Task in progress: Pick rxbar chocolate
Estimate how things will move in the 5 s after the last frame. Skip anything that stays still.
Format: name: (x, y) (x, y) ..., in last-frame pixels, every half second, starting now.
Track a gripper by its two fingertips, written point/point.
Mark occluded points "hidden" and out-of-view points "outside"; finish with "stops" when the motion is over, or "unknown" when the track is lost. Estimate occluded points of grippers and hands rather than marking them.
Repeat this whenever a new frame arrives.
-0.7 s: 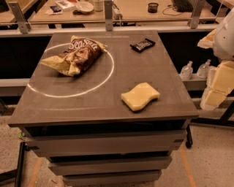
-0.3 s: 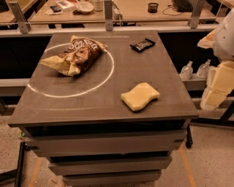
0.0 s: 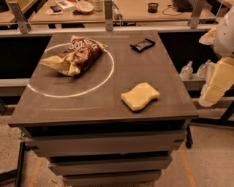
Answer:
robot gripper: (205, 104)/(202, 100) (193, 80)/(189, 78) (177, 58)/(174, 56) (164, 43)/(163, 39) (157, 39)/(157, 36) (147, 44)/(147, 41) (137, 47)/(136, 43) (134, 45)/(134, 42) (133, 45)/(132, 43) (131, 47)/(131, 44) (133, 48)/(133, 45)

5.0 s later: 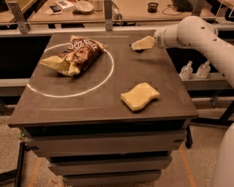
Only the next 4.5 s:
black rxbar chocolate bar: (143, 45) (143, 45) (143, 45) (143, 45) (143, 45) (142, 45) (140, 46) (139, 45) (139, 43) (144, 29)
robot gripper: (133, 48)/(133, 45) (133, 48)/(134, 45) (134, 49)/(134, 45) (134, 51)/(135, 46) (133, 52)/(135, 46) (133, 52)/(135, 46) (134, 51)/(135, 46) (134, 49)/(135, 46) (134, 46)/(135, 43) (139, 33)/(139, 30)

